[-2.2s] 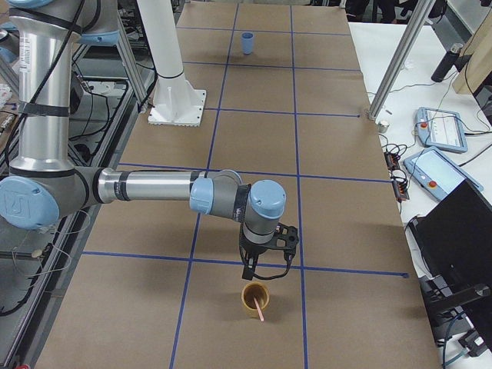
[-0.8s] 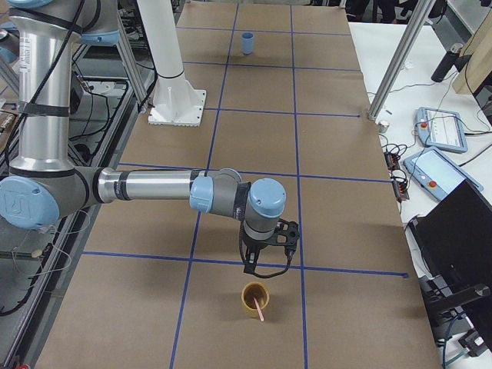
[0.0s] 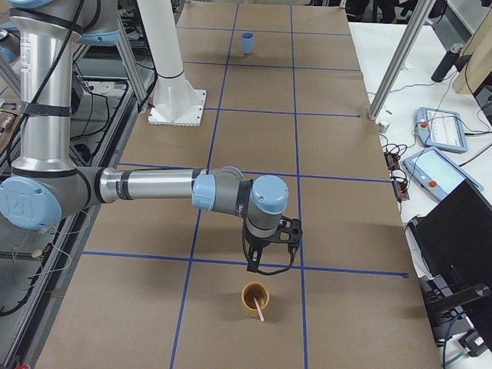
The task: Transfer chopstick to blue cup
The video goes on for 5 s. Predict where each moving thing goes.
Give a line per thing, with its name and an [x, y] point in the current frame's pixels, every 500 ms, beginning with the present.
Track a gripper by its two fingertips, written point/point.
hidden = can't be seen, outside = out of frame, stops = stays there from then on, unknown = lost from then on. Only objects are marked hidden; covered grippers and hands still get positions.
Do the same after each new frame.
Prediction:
blue cup: [248, 43] [248, 43] [248, 43] [248, 43] [248, 43] [248, 43] [256, 45] [267, 47] [278, 55] [289, 82] [292, 97]
robot's left gripper: outside [269, 3]/[269, 6] [262, 12]/[262, 16] [253, 26]/[253, 30] [249, 31]/[249, 35] [248, 35]/[247, 38] [247, 39]/[247, 39] [255, 37]/[255, 37] [276, 48]/[277, 48] [285, 75]/[286, 75] [291, 93]/[291, 93]
robot's right gripper: [257, 239]/[253, 267] [270, 229]/[268, 257] [267, 230]/[263, 257] stops

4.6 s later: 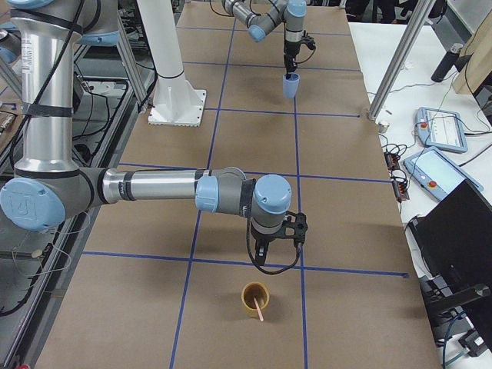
blue cup: [290, 85] [292, 99] [290, 103] stops
robot's left gripper: [287, 79]/[287, 79] [290, 93]/[290, 94] [286, 97]/[286, 97] [284, 87]/[289, 94] [289, 75]/[294, 83] [290, 73]/[295, 81] stops
robot's right gripper: [263, 232]/[259, 259] [264, 231]/[260, 259] [264, 231]/[261, 258] [265, 230]/[262, 258] [260, 252]/[262, 281] [251, 282]/[244, 315] [258, 290]/[244, 321] [266, 306]/[251, 337] [269, 311]/[252, 341] [267, 311]/[252, 339] [266, 312]/[256, 330]

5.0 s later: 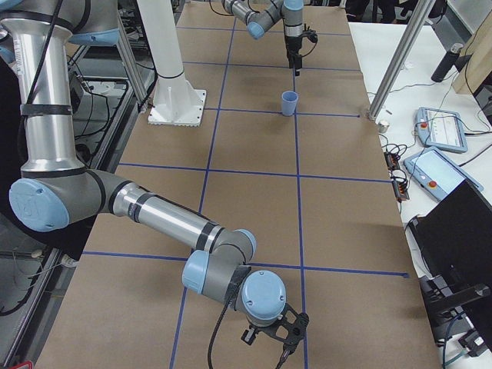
pink chopstick: hidden hidden hidden [257, 303] [262, 299] [268, 294] [297, 248] [320, 188] [317, 126] [310, 87] [304, 80]
robot's left gripper: [291, 71]/[296, 79] [291, 70]/[296, 77] [291, 70]/[296, 77] [291, 69]/[296, 77] [290, 69]/[296, 77] [290, 69]/[295, 76] [290, 67]/[296, 74] [300, 46]/[304, 53] [306, 23]/[308, 30] [305, 15]/[305, 22] [304, 15]/[304, 23]
robot's right gripper: [266, 312]/[256, 330] [268, 308]/[259, 324] [267, 310]/[265, 313] [273, 301]/[271, 304] [278, 300]/[276, 303] [290, 293]/[288, 296] [316, 253]/[315, 256] [340, 166]/[339, 169] [339, 104]/[339, 106] [319, 70]/[319, 72] [315, 66]/[315, 68]

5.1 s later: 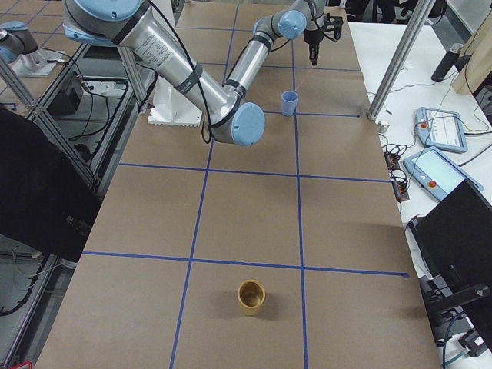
pink chopstick: [304, 79] [299, 84] [296, 88] [298, 91] [299, 95] [299, 95] hidden hidden hidden [299, 95] [299, 95]
robot's left gripper: [304, 16]/[304, 23] [304, 15]/[304, 23] [304, 15]/[304, 23] [304, 16]/[304, 23] [304, 15]/[304, 23] [304, 12]/[305, 20] [302, 5]/[303, 12] outside/[291, 5] outside/[284, 6] outside/[281, 1] outside
robot's right gripper: [315, 65]/[315, 67] [310, 70]/[309, 71] [303, 76]/[303, 77] [302, 79]/[301, 81] [300, 75]/[300, 84] [303, 83]/[305, 97] [309, 120]/[316, 137] [295, 187]/[300, 210] [275, 219]/[277, 244] [265, 235]/[265, 262] [267, 238]/[266, 265]

